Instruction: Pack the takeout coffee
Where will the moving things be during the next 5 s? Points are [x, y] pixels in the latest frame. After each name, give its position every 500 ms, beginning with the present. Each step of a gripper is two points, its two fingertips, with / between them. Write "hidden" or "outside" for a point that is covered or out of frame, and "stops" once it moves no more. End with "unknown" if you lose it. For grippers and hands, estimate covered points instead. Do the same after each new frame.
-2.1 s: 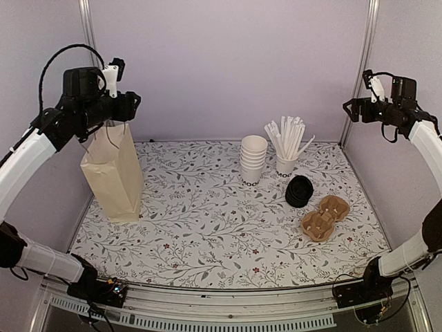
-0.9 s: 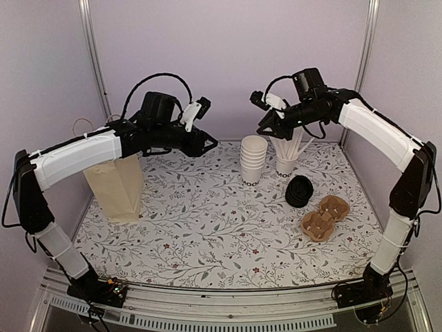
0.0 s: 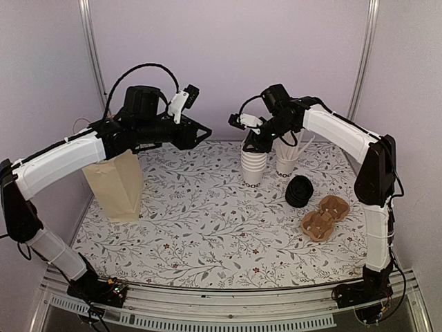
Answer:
white paper cup: [253, 154] [253, 154] [253, 154] [253, 154] [253, 154] [253, 154] [253, 154] [250, 152] [242, 138] [239, 141] [236, 145]
stack of paper cups: [253, 165] [253, 165] [253, 165] [253, 165] [253, 165] [253, 165] [253, 165] [249, 162] [240, 149] [236, 153] [232, 157]
robot's left gripper: [199, 126]/[210, 133] [198, 126]/[209, 132] [198, 127]/[210, 133] [198, 127]/[210, 133] [198, 128]/[210, 135] [199, 129]/[210, 136] [199, 129]/[211, 136] [200, 132]/[212, 138] [208, 147]/[221, 144] [212, 146]/[221, 137] [216, 147]/[223, 139]
robot's right gripper: [244, 151]/[246, 144] [244, 153]/[247, 147] [247, 153]/[250, 147] [248, 153]/[250, 148] [249, 153]/[251, 148] [249, 156]/[250, 152] [248, 155]/[249, 153] [246, 152]/[246, 151] [241, 137]/[241, 137] [233, 142]/[233, 142] [232, 144]/[232, 144]

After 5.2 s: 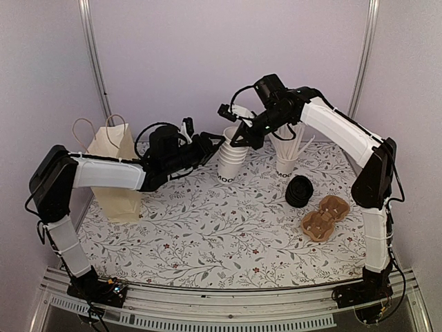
white paper cup: [234, 146] [238, 146] [238, 143] [239, 130] [256, 153] [272, 187] [271, 189] [270, 190] [268, 194] [261, 201] [251, 210]
stack of paper cups: [231, 158] [235, 159] [234, 166] [232, 170] [232, 170] [232, 170] [232, 170] [233, 164] [232, 157] stops
robot's left gripper: [217, 146]/[223, 138] [221, 148]/[226, 140] [219, 157]/[224, 151] [214, 150]/[223, 143] [220, 152]/[226, 151] [231, 200]/[231, 200] [228, 196]/[228, 196] [234, 190]/[234, 190] [234, 177]/[234, 177] [221, 183]/[224, 181] [214, 164]/[219, 163]
robot's right gripper: [232, 145]/[232, 144] [233, 145]/[234, 145] [234, 143]/[234, 142] [234, 134]/[234, 133] [251, 142]/[251, 141] [276, 189]/[276, 189] [274, 188]/[274, 187] [272, 190]/[272, 190] [271, 192]/[271, 191] [254, 212]/[254, 212] [240, 229]/[239, 224]

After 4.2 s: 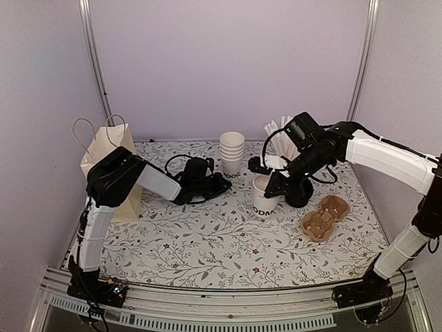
white paper cup: [266, 196] [256, 205] [247, 215] [241, 221] stops
black cup lid: [300, 187] [300, 187] [300, 187] [300, 187] [300, 187] [300, 187] [300, 187] [300, 187] [300, 184] [299, 174] [299, 176]
robot's left gripper: [228, 184]/[230, 183] [217, 175]/[221, 173] [209, 159]/[213, 157] [215, 148]/[219, 147] [217, 148]/[221, 149] [217, 149]/[221, 149] [217, 149]/[221, 149] [217, 149]/[221, 149] [217, 149]/[221, 149] [222, 155]/[229, 159] [227, 155]/[234, 160]
robot's right gripper: [266, 196]/[266, 195] [245, 221]/[245, 221] [244, 231]/[241, 219] [297, 179]/[300, 171] [310, 179]/[314, 175] [309, 179]/[313, 175] [307, 180]/[311, 176] [307, 182]/[309, 181] [307, 182]/[308, 181] [307, 165]/[307, 164] [307, 171]/[307, 171]

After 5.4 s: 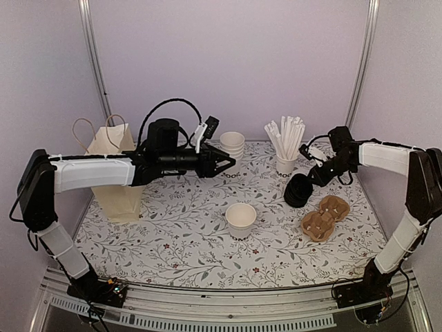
black cup lid: [300, 186] [300, 187] [297, 168] [293, 168] [291, 169] [292, 169] [293, 170] [294, 171] [294, 172] [285, 177] [267, 196]
robot's left gripper: [229, 157]/[235, 162] [230, 157]/[236, 163] [241, 161]/[249, 176] [260, 154]/[269, 185] [276, 153]/[288, 191] [281, 152]/[295, 188] [280, 157]/[294, 194] [279, 154]/[294, 188] [283, 157]/[296, 188] [276, 164]/[285, 194] [256, 180]/[262, 205]
robot's right gripper: [307, 181]/[309, 179] [308, 182]/[309, 181] [303, 164]/[303, 163] [285, 165]/[285, 164] [287, 166]/[286, 165] [288, 167]/[286, 166] [288, 166]/[287, 165] [288, 166]/[286, 165] [288, 167]/[286, 166] [296, 168]/[293, 162] [296, 183]/[296, 175]

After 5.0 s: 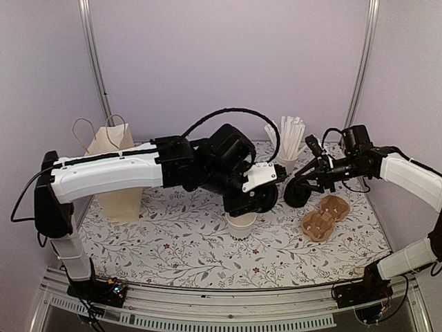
black cup lid: [265, 197] [244, 203] [242, 209] [243, 210] stops
robot's left gripper: [253, 184]/[258, 209] [234, 191]/[240, 212] [234, 200]/[239, 220] [235, 201]/[240, 221] [233, 199]/[238, 220] [234, 200]/[239, 220] [235, 198]/[241, 221] [231, 188]/[239, 217] [217, 162]/[234, 173] [226, 188]/[240, 192] [228, 195]/[239, 198]
robot's right gripper: [296, 184]/[296, 176] [291, 193]/[291, 185] [288, 198]/[287, 190] [287, 199]/[286, 191] [286, 200]/[286, 191] [286, 200]/[285, 192] [286, 201]/[285, 193] [285, 201]/[285, 194] [272, 184]/[273, 181] [261, 211]/[262, 211] [258, 213]/[259, 214]

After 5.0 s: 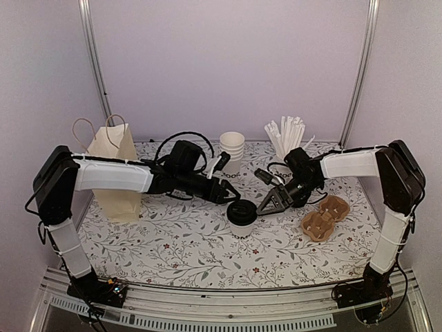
robot's right gripper: [258, 213]/[258, 214] [256, 214]/[257, 216] [255, 216]/[256, 217] [252, 211]/[254, 211] [253, 204]/[254, 201] [241, 232]/[240, 226] [240, 229]/[239, 222] [239, 226]/[238, 219] [239, 227]/[238, 221] [235, 228]/[235, 221] [237, 231]/[236, 221]

